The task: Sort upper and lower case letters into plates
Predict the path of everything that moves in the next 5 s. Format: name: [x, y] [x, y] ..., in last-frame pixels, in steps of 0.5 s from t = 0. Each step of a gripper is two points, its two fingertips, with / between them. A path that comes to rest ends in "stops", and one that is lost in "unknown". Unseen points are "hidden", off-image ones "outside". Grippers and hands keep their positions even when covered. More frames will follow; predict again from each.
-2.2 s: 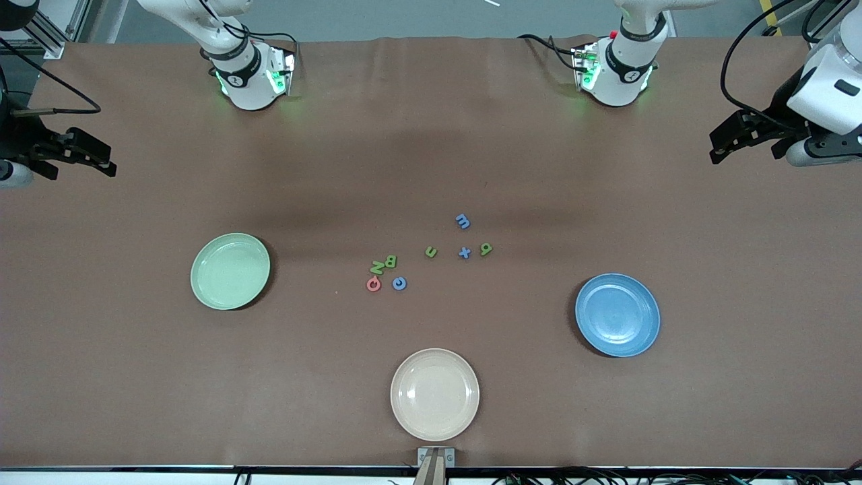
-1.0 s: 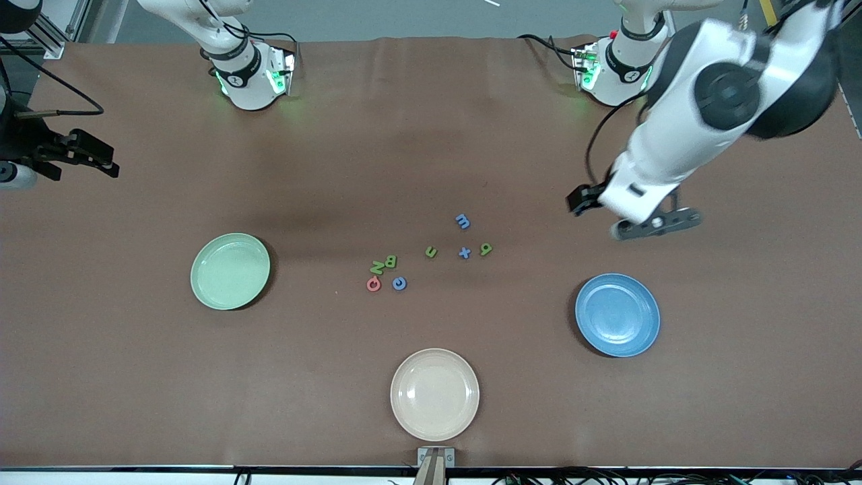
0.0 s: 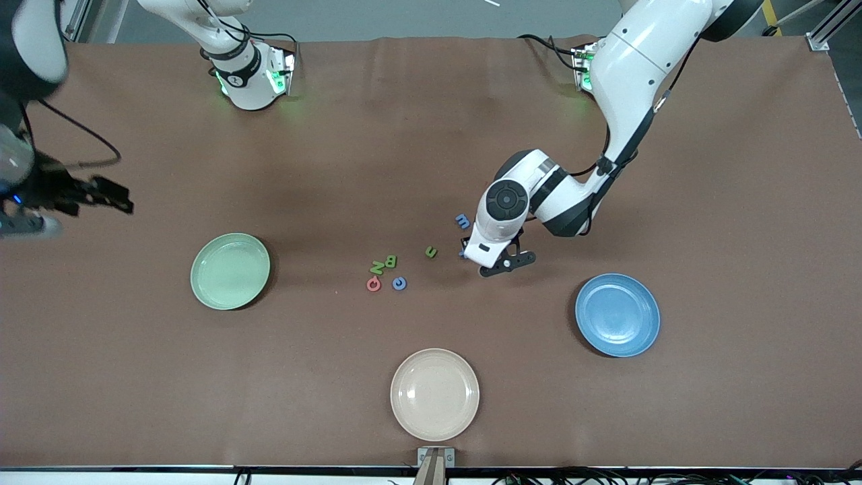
red letter Q: [373, 284] [373, 284] [373, 284] [373, 284] [373, 284] [373, 284] [331, 285] [260, 287] hidden [237, 260] hidden
robot's left gripper: [475, 249]/[501, 241] [477, 250]/[497, 244] [481, 250]/[491, 247] [496, 266]/[506, 262] [561, 303]/[571, 297] [617, 313]/[630, 305] [543, 305]/[575, 286] [477, 290]/[502, 265] [447, 278]/[465, 252] [458, 277]/[471, 250] [460, 272]/[471, 247]
robot's right gripper: [80, 211]/[130, 208] [195, 271]/[236, 275] [321, 284]/[355, 296] [351, 285]/[381, 295] [357, 281]/[384, 290] [364, 281]/[384, 287] [349, 285]/[362, 288] [252, 279]/[266, 280] [223, 258]/[236, 258] [220, 257]/[243, 257] [255, 263]/[290, 267]

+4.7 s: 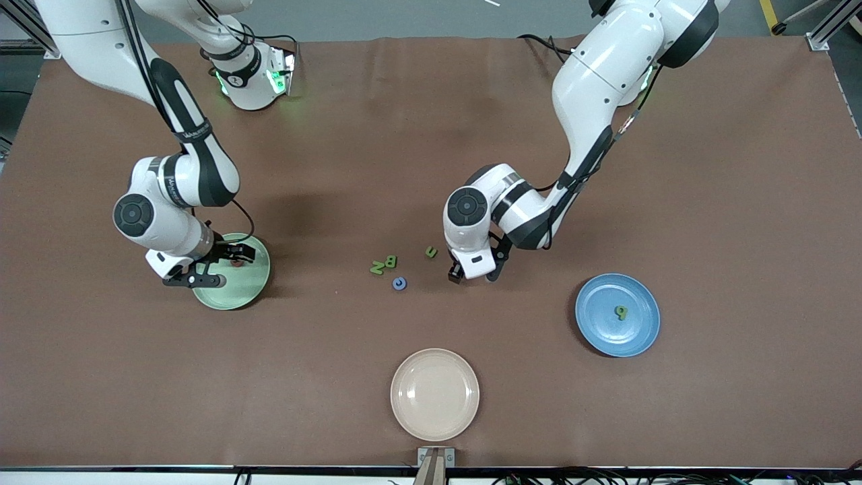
green letter N: [377, 268] [377, 268] hidden hidden hidden [372, 273] hidden hidden hidden [252, 267] [252, 267]
robot's left gripper: [459, 275]/[471, 248] [460, 271]/[469, 249] [467, 272]/[472, 264] [557, 305]/[565, 297] [591, 312]/[607, 296] [540, 291]/[567, 265] [478, 251]/[499, 230] [459, 225]/[476, 212] [454, 221]/[470, 209] [456, 224]/[469, 213] [461, 224]/[468, 219]
robot's right gripper: [219, 260]/[251, 260] [286, 258]/[321, 264] [349, 271]/[382, 280] [358, 277]/[390, 285] [360, 263]/[391, 271] [366, 264]/[385, 268] [337, 273]/[350, 276] [234, 269]/[247, 269] [240, 263]/[253, 262] [240, 264]/[269, 264] [319, 251]/[354, 258]

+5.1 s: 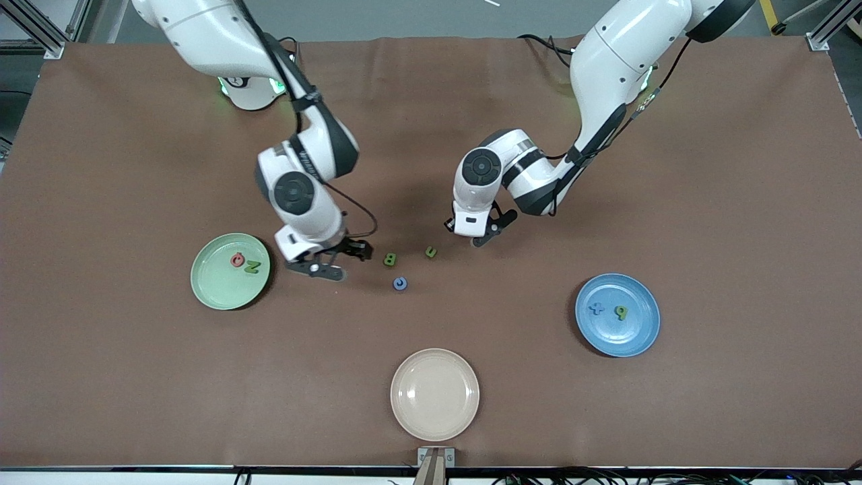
green letter B: [391, 260] [391, 260] [391, 260] hidden hidden hidden hidden hidden [222, 269] stops
robot's left gripper: [461, 225]/[469, 219] [481, 250]/[488, 244] [573, 289]/[581, 282] [625, 300]/[638, 292] [558, 300]/[589, 280] [471, 282]/[494, 263] [433, 268]/[450, 250] [428, 261]/[442, 243] [428, 257]/[437, 246] [451, 280]/[457, 272] [545, 319]/[553, 312]
robot's right gripper: [327, 249]/[362, 257] [373, 254]/[401, 261] [377, 257]/[400, 264] [383, 261]/[393, 263] [318, 280]/[329, 282] [223, 281]/[234, 281] [210, 270]/[220, 269] [210, 277]/[240, 275] [287, 274]/[321, 284] [358, 271]/[389, 285] [382, 274]/[412, 287]

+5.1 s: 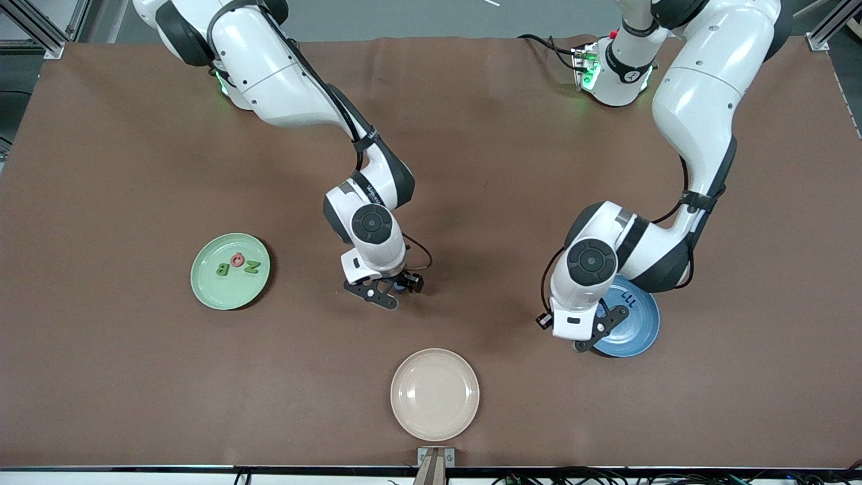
blue letter G: [399, 283] [399, 283] [394, 283] [333, 284] [271, 285] [224, 286] [232, 284] stops
robot's left gripper: [555, 319]/[563, 312] [589, 321]/[598, 314] [611, 325]/[628, 311] [641, 333]/[678, 314] [684, 310]/[731, 297] [677, 307]/[724, 294] [673, 306]/[720, 294] [672, 301]/[722, 289] [689, 262]/[744, 251] [710, 210]/[771, 203] [728, 186]/[786, 180]
robot's right gripper: [382, 276]/[411, 288] [387, 276]/[411, 286] [394, 280]/[405, 285] [350, 292]/[362, 296] [262, 288]/[275, 289] [217, 283]/[230, 283] [224, 281]/[237, 281] [210, 283]/[245, 281] [192, 276]/[230, 273] [156, 257]/[197, 255] [95, 239]/[143, 237]

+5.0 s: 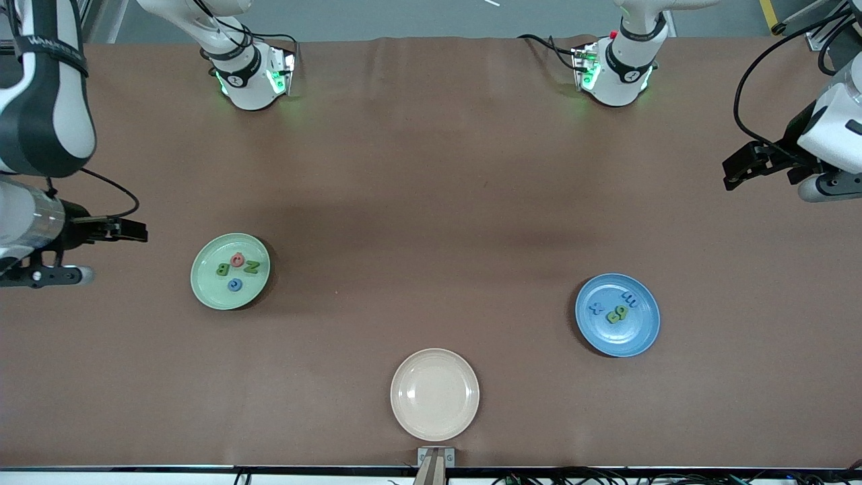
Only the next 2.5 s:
robot's left gripper: [727, 187]/[786, 181] [710, 174]/[766, 170] [700, 167]/[756, 164] [700, 163]/[756, 160] [701, 162]/[757, 159] [707, 162]/[764, 159]
robot's right gripper: [97, 239]/[145, 237] [74, 233]/[127, 231] [77, 226]/[130, 223] [72, 201]/[124, 198] [67, 181]/[120, 178] [66, 178]/[119, 175]

